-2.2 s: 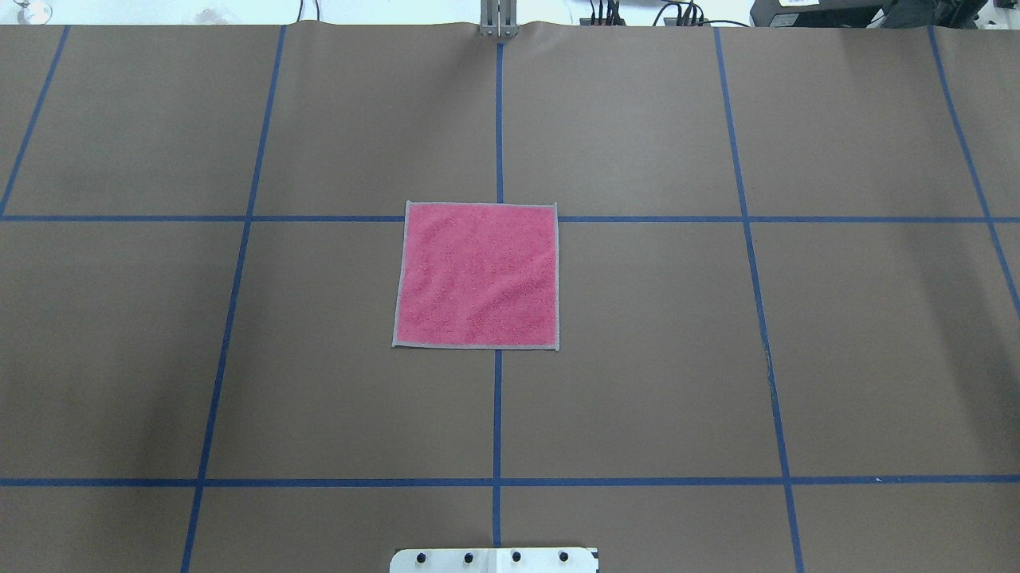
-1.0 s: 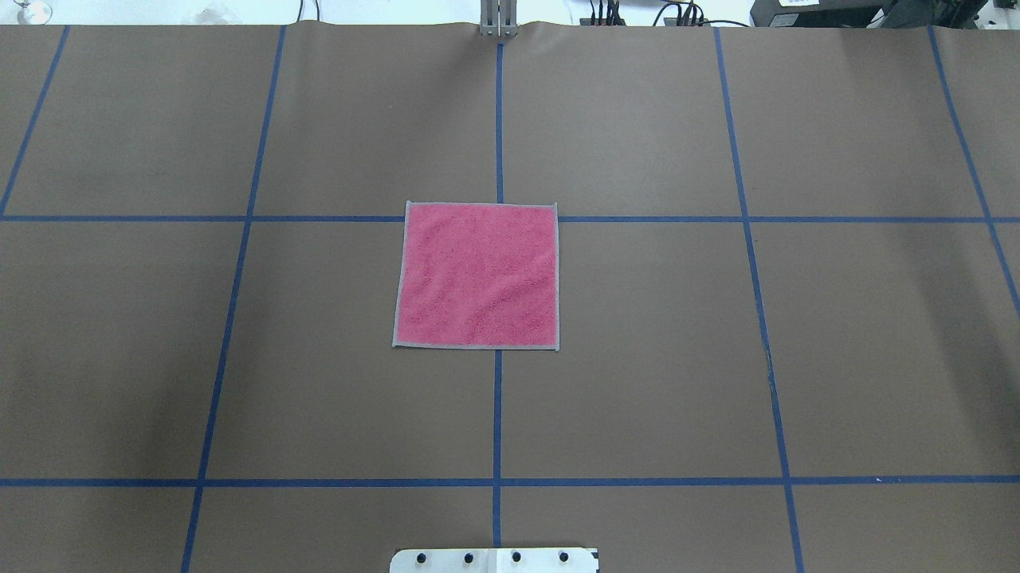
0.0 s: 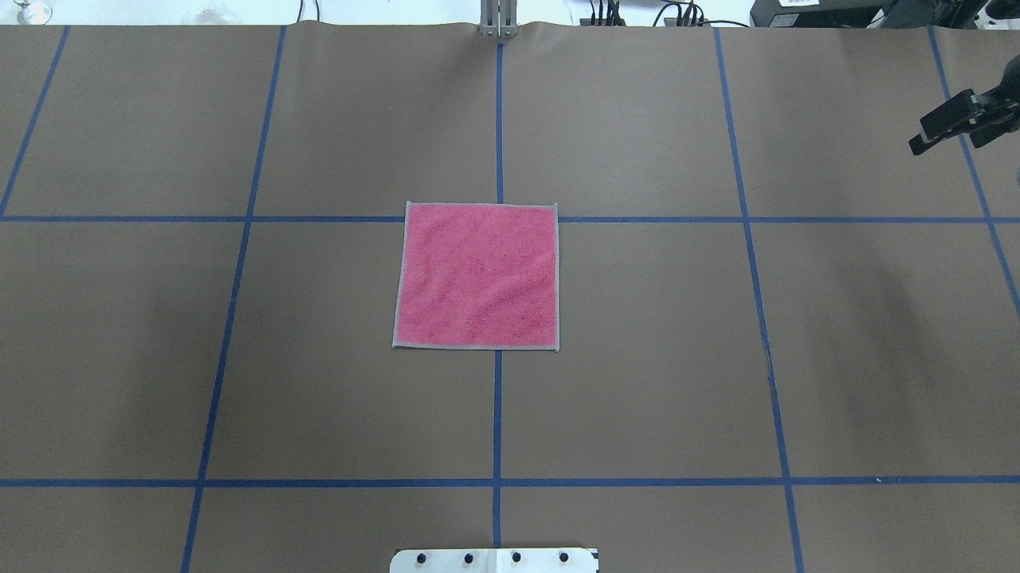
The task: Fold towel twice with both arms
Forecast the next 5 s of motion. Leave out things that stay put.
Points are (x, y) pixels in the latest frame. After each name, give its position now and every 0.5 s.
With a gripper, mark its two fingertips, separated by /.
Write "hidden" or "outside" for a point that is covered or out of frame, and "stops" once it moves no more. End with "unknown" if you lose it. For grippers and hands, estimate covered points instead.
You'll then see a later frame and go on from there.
robot's left gripper: outside (6, 138)/(66, 145) (132, 184)/(185, 170) (229, 232)/(277, 210) (287, 257)/(335, 235) stops
robot's right gripper: (913, 148)/(969, 141) (814, 151)/(868, 150) (712, 179)/(765, 194) (619, 251)/(671, 267) (558, 301)/(610, 313) (531, 320)/(582, 330) (527, 324)/(574, 333) (523, 329)/(566, 337) stops

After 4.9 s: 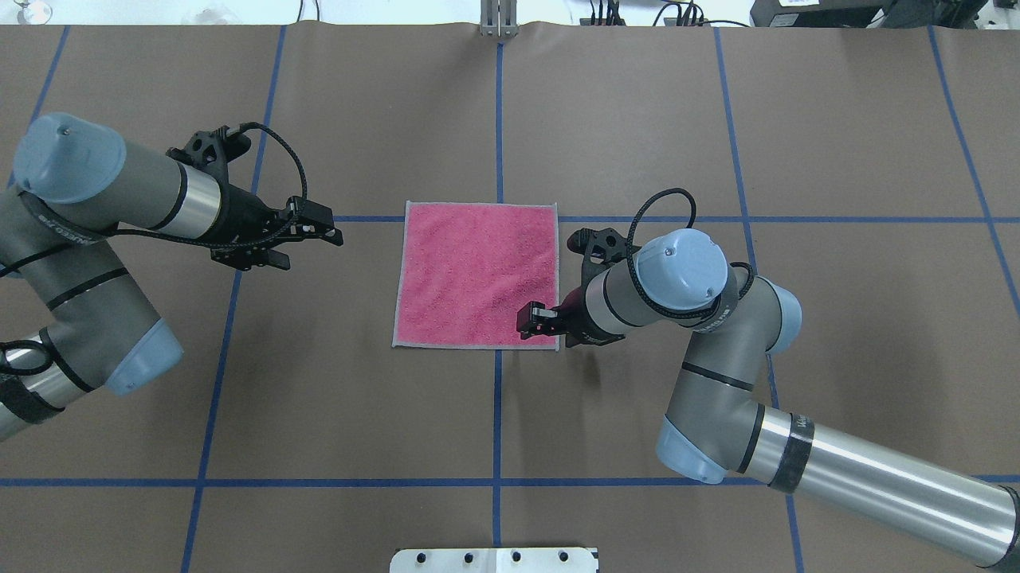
robot's right gripper: (523, 334)/(565, 341) (524, 333)/(562, 340) (523, 334)/(556, 340) (538, 337)/(539, 337) (533, 336)/(543, 338) (522, 334)/(558, 340) stops

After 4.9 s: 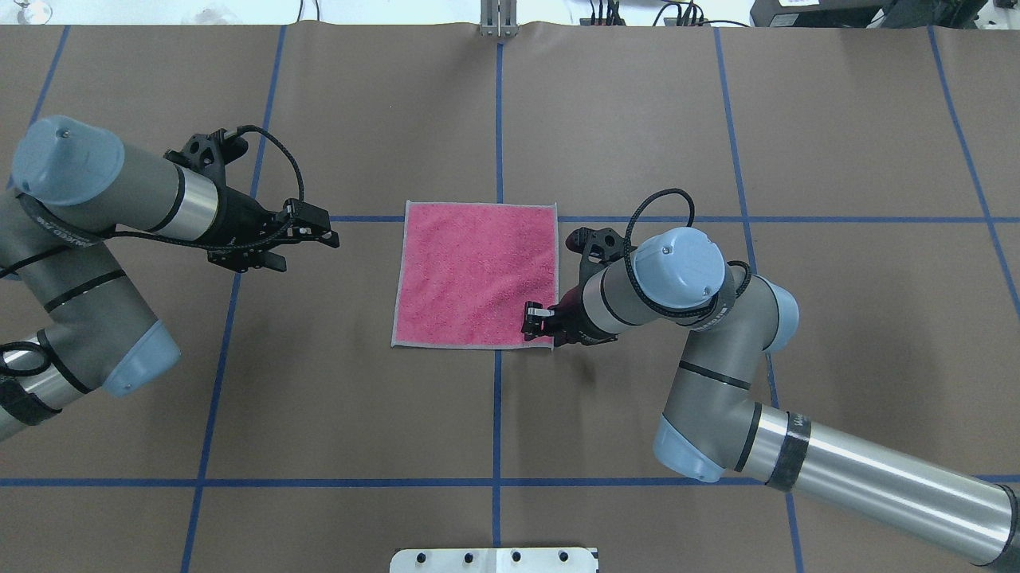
robot's left gripper: (287, 265)/(336, 243) (287, 265)/(335, 243) (290, 264)/(338, 242) (320, 274)/(368, 248) (363, 313)/(411, 288) (373, 326)/(422, 302) (379, 325)/(426, 303) (380, 328)/(424, 306) (383, 332)/(426, 312) (386, 335)/(426, 316) (389, 338)/(429, 320)
robot's right gripper: (527, 335)/(554, 340) (538, 337)/(540, 338) (528, 334)/(530, 334) (522, 322)/(523, 323) (522, 311)/(524, 311) (523, 308)/(524, 309) stops

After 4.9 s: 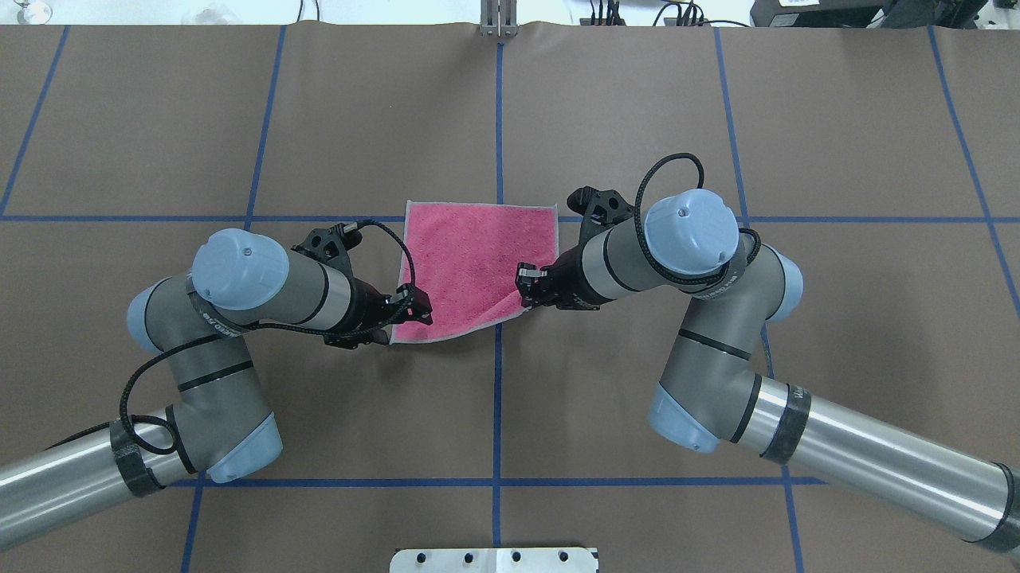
robot's left gripper: (389, 338)/(428, 319) (392, 338)/(428, 321) (407, 335)/(422, 328) (420, 330)/(421, 330) (431, 326)/(432, 326) (431, 323)/(432, 323) (419, 295)/(420, 294) (424, 276)/(426, 275) (413, 265)/(414, 265) (412, 260)/(412, 259) (420, 251)/(421, 250)
robot's right gripper: (525, 301)/(526, 302) (525, 301)/(526, 301) (525, 300)/(526, 301) (526, 299)/(527, 299) (527, 295)/(528, 295) (527, 292)/(528, 292) (533, 277)/(534, 278) (528, 253)/(530, 253) (533, 241)/(534, 241) (538, 237)/(539, 237) (539, 235)/(540, 235)

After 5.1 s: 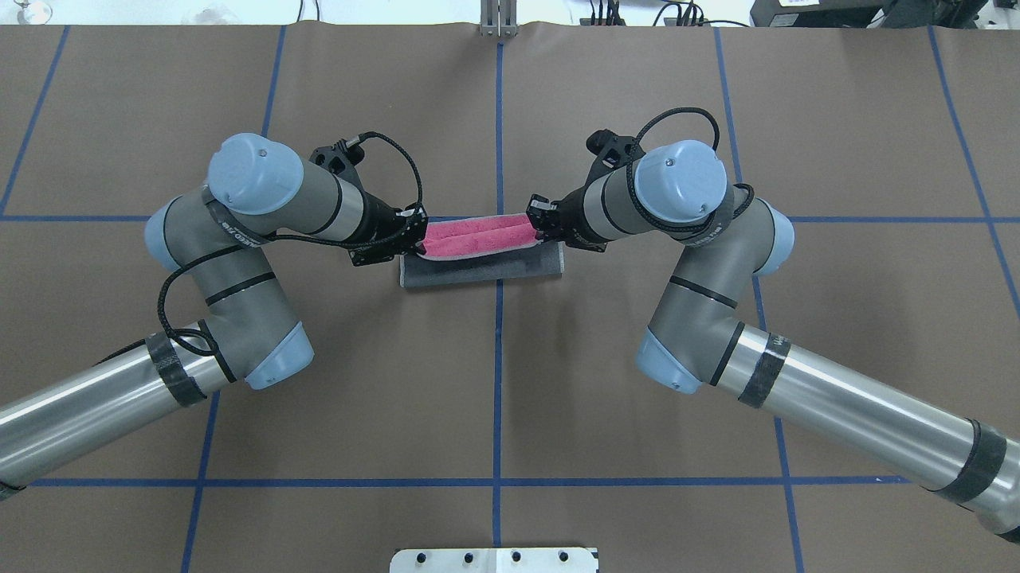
robot's left gripper: (420, 250)/(421, 249) (415, 247)/(416, 247) (413, 247)/(413, 246) (411, 248)/(412, 247) (409, 249)/(415, 245) (391, 259)/(433, 232) (399, 262)/(443, 231) (416, 266)/(460, 235) (443, 261)/(487, 230) (457, 246)/(501, 214) (462, 235)/(505, 204)
robot's right gripper: (540, 234)/(541, 235) (541, 232)/(542, 233) (538, 229)/(539, 230) (541, 230)/(542, 230) (532, 223)/(548, 231) (522, 208)/(569, 233) (537, 192)/(585, 218) (566, 175)/(614, 201) (590, 165)/(638, 189) (601, 162)/(649, 186) (606, 163)/(653, 187)

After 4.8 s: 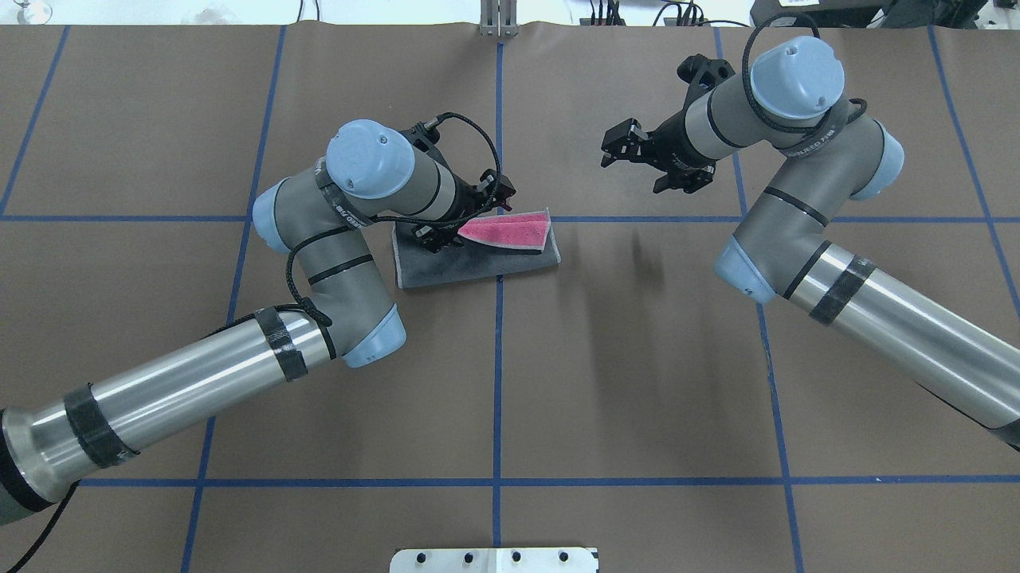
robot's left gripper: (461, 239)/(505, 207) (466, 227)/(509, 196) (468, 210)/(510, 178) (477, 202)/(519, 169) (494, 201)/(536, 168) (500, 190)/(543, 158) (461, 141)/(506, 107) (377, 128)/(424, 97) (350, 140)/(397, 111) (347, 142)/(394, 113) (346, 147)/(392, 118)
robot's right gripper: (605, 163)/(652, 187) (606, 163)/(654, 187) (607, 163)/(654, 187) (611, 158)/(658, 183) (616, 154)/(663, 180) (616, 156)/(663, 181) (594, 168)/(642, 193) (540, 197)/(591, 220) (525, 231)/(577, 249) (532, 241)/(578, 256) (541, 246)/(569, 254)

